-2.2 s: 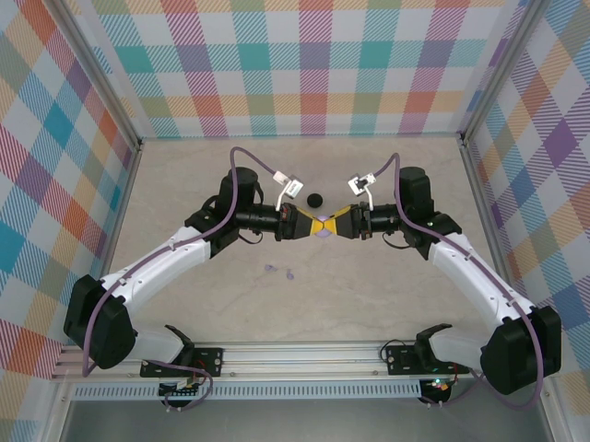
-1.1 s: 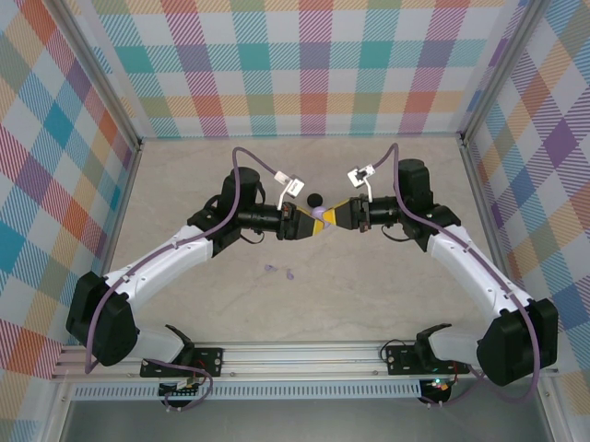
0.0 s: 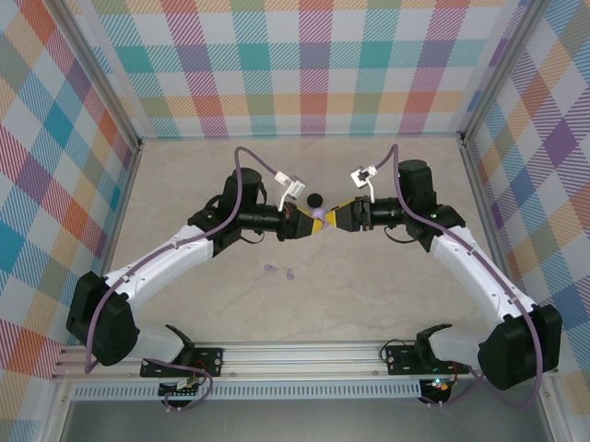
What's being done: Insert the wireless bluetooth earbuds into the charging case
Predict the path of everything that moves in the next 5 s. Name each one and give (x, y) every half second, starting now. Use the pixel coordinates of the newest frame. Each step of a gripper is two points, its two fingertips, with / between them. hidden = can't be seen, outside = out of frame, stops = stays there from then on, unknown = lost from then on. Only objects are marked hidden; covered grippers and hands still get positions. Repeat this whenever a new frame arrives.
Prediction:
purple charging case: (320, 220) (313, 220) (314, 222) (314, 225) (315, 227) (313, 225) (303, 224) (297, 224) (289, 224) (285, 225) (283, 227)
robot's left gripper: (319, 223)/(321, 225) (313, 220)/(315, 226) (314, 223)/(316, 230) (314, 226)/(315, 233) (315, 230)/(316, 237) (312, 230)/(313, 236) (303, 229)/(305, 234) (296, 228)/(298, 233) (287, 228)/(289, 234) (284, 229)/(286, 235) (283, 231)/(285, 237)
robot's right gripper: (326, 217)/(331, 213) (325, 224)/(332, 218) (319, 226)/(328, 218) (320, 222)/(330, 215) (321, 218)/(332, 211) (334, 208)/(352, 203) (322, 236)/(339, 236) (297, 256)/(310, 256) (284, 266)/(295, 265) (285, 276)/(296, 272) (293, 272)/(300, 270)

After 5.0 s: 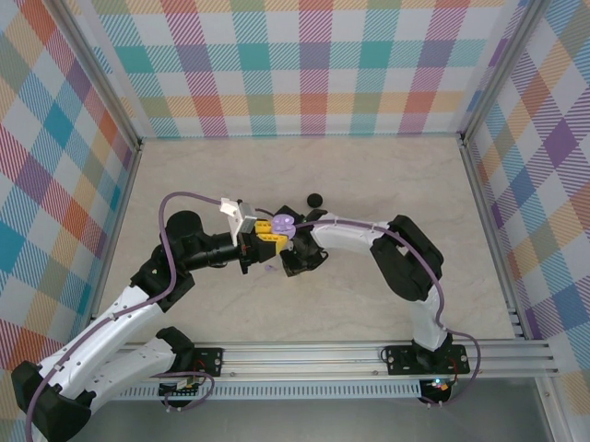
purple earbud: hidden hidden (323, 260) hidden hidden hidden hidden hidden (316, 250) stops
robot's right gripper: (293, 272)/(300, 270) (318, 261)/(325, 259) (316, 258)/(328, 255) (312, 262)/(318, 261) (318, 264)/(322, 263) (328, 261)/(332, 260) (333, 252)/(337, 251) (329, 250)/(334, 249) (319, 246)/(325, 244) (318, 237)/(328, 235) (312, 243)/(324, 242)

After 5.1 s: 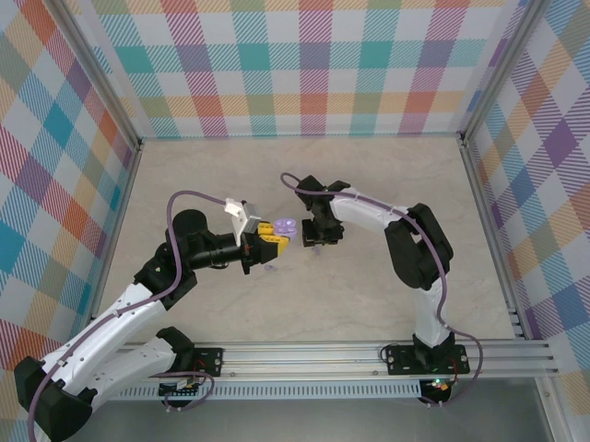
purple charging case: (286, 229) (286, 229) (286, 229) (286, 227) (287, 224) (288, 222) (289, 224) (292, 226) (296, 228) stops
purple earbud: (316, 250) (316, 250) (316, 250) (318, 250) (327, 246) (336, 241) (334, 238) hidden hidden hidden hidden
robot's left gripper: (284, 233)/(287, 239) (284, 233)/(287, 239) (284, 233)/(287, 239) (284, 231)/(287, 236) (285, 226)/(289, 230) (286, 226)/(290, 228) (287, 228)/(291, 230) (291, 229)/(295, 231) (296, 229)/(299, 231) stops
robot's right gripper: (310, 245)/(322, 244) (310, 250)/(320, 249) (312, 250)/(320, 249) (314, 249)/(321, 248) (329, 248)/(336, 248) (332, 237)/(338, 238) (328, 230)/(334, 230) (326, 219)/(331, 220) (321, 215)/(326, 214) (309, 213)/(314, 212) (301, 213)/(307, 212)

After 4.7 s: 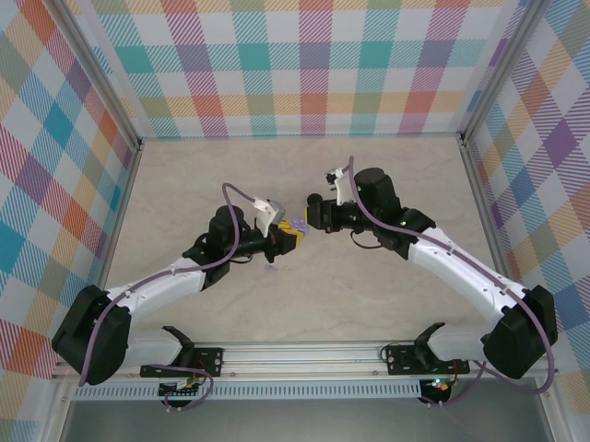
robot's right gripper: (304, 213)/(309, 212) (302, 212)/(307, 211) (301, 213)/(307, 211) (300, 215)/(305, 213) (299, 215)/(305, 214) (298, 216)/(304, 215) (297, 216)/(303, 215) (294, 218)/(302, 215) stops

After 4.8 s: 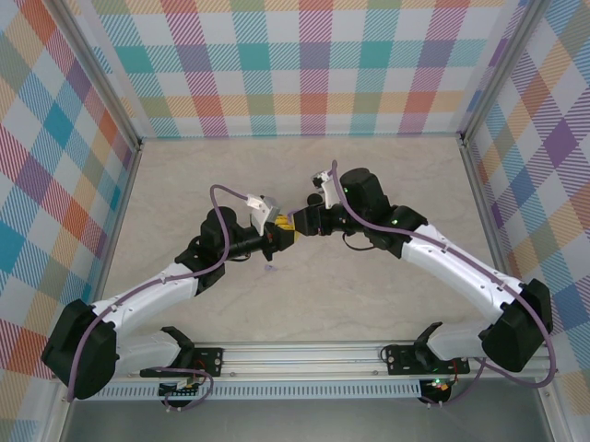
purple charging case: (294, 221) (293, 220) (288, 219) (277, 218) (274, 217) (271, 218) (270, 219) (270, 219) stops
purple earbud: hidden hidden (292, 219) (281, 217) (278, 216) (275, 217) (275, 218) (275, 218) (276, 219) stops
robot's left gripper: (297, 224)/(300, 228) (295, 224)/(299, 228) (288, 226)/(292, 230) (277, 223)/(281, 227) (274, 223)/(278, 227) (270, 223)/(274, 228) (271, 224)/(274, 229) (271, 224)/(274, 229) (271, 224)/(274, 229) (273, 226)/(276, 230) (275, 227)/(279, 231)
robot's right gripper: (292, 220)/(303, 215) (297, 217)/(310, 212) (324, 211)/(341, 210) (309, 234)/(324, 233) (281, 252)/(293, 250) (267, 263)/(278, 260) (267, 271)/(277, 266) (270, 270)/(277, 266) (277, 266)/(280, 264) (309, 255)/(312, 255) (314, 255)/(323, 252)

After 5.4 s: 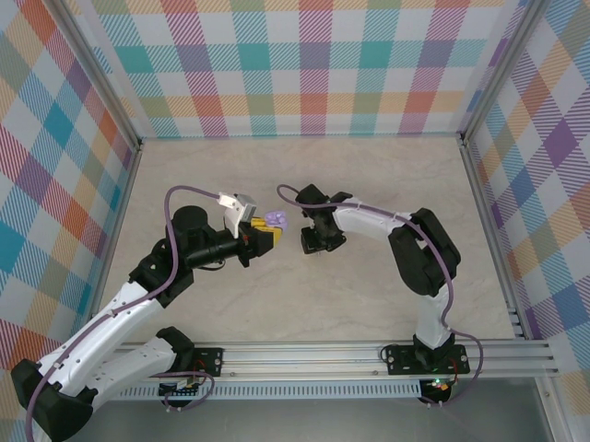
purple charging case: (276, 221) (276, 221) (277, 221) (279, 223) (284, 226) (283, 230) (286, 233) (294, 235) (299, 234) stops
purple earbud: (280, 220) (281, 220) (281, 220) (283, 222) (287, 227) (287, 231) (290, 233) (298, 236) (302, 235) (304, 235) hidden
purple earbud: hidden hidden (319, 252) (322, 252) (330, 248) (332, 239) hidden hidden hidden hidden hidden
robot's left gripper: (276, 227)/(280, 231) (277, 227)/(280, 231) (277, 228)/(280, 232) (278, 228)/(281, 231) (284, 230)/(288, 232) (281, 235)/(286, 237) (286, 236)/(290, 239) (295, 239)/(298, 242) (300, 238)/(303, 241) stops
robot's right gripper: (310, 249)/(323, 246) (311, 250)/(322, 247) (314, 250)/(321, 248) (315, 249)/(321, 248) (328, 245)/(333, 245) (325, 231)/(331, 231) (318, 218)/(322, 218) (307, 218)/(311, 217) (299, 223)/(304, 222) (296, 225)/(301, 223) (296, 227)/(300, 225)

